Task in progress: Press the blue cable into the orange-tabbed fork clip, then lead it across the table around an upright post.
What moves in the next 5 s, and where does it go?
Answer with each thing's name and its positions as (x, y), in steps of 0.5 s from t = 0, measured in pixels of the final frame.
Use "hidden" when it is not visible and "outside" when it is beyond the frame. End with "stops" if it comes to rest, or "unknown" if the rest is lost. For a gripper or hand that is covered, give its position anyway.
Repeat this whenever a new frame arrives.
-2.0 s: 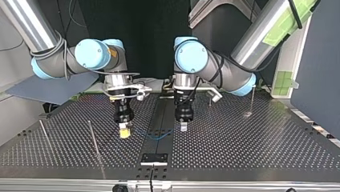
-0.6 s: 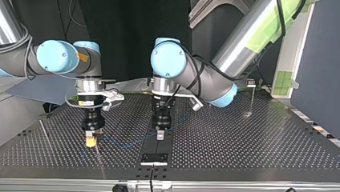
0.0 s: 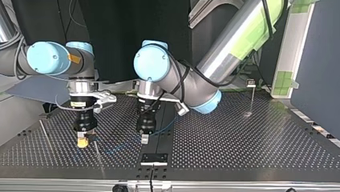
blue cable: (143, 137) (138, 136) (133, 130) (129, 127) (128, 124) (130, 121) (132, 120) (134, 123) (135, 125) stops
robot's left gripper: (145, 142) (137, 141) (124, 136) (115, 135) (111, 130) (115, 129) (118, 126) (120, 131) (126, 132) (128, 131) (127, 129)
robot's right gripper: (86, 140) (78, 141) (68, 142) (59, 141) (55, 137) (60, 133) (68, 131) (71, 131) (76, 128) stops

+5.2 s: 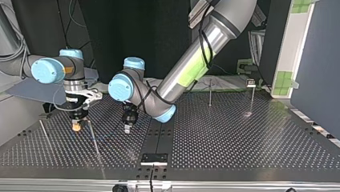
blue cable: (136, 126) (137, 127) (135, 126) (133, 125) (131, 126) stops
robot's left gripper: (130, 128) (134, 130) (129, 129) (123, 132) (121, 133) stops
robot's right gripper: (80, 125) (86, 118) (88, 109) (91, 101) (85, 94) (76, 93) (81, 88) (82, 85) (79, 84) (82, 78) (85, 73)

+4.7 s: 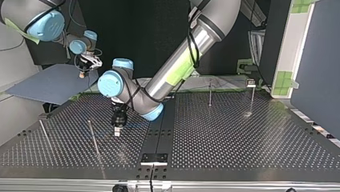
robot's left gripper: (119, 132) (119, 132) (120, 131) (120, 133) (121, 129) (123, 134) (120, 124) (113, 125) (109, 126) (95, 128) (99, 119)

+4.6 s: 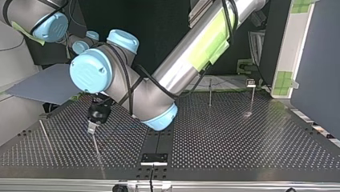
robot's left gripper: (95, 126) (102, 115) (98, 116) (88, 122) (96, 121) (95, 120) (103, 119) (104, 119) (105, 117) (114, 126) (132, 146)

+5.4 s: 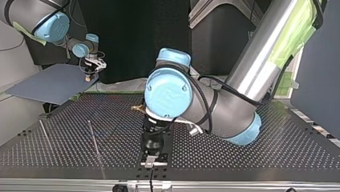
robot's left gripper: (148, 160) (133, 149) (136, 139) (142, 134) (146, 119) (160, 109) (162, 100) (174, 96) (188, 96) (194, 87) (198, 72)

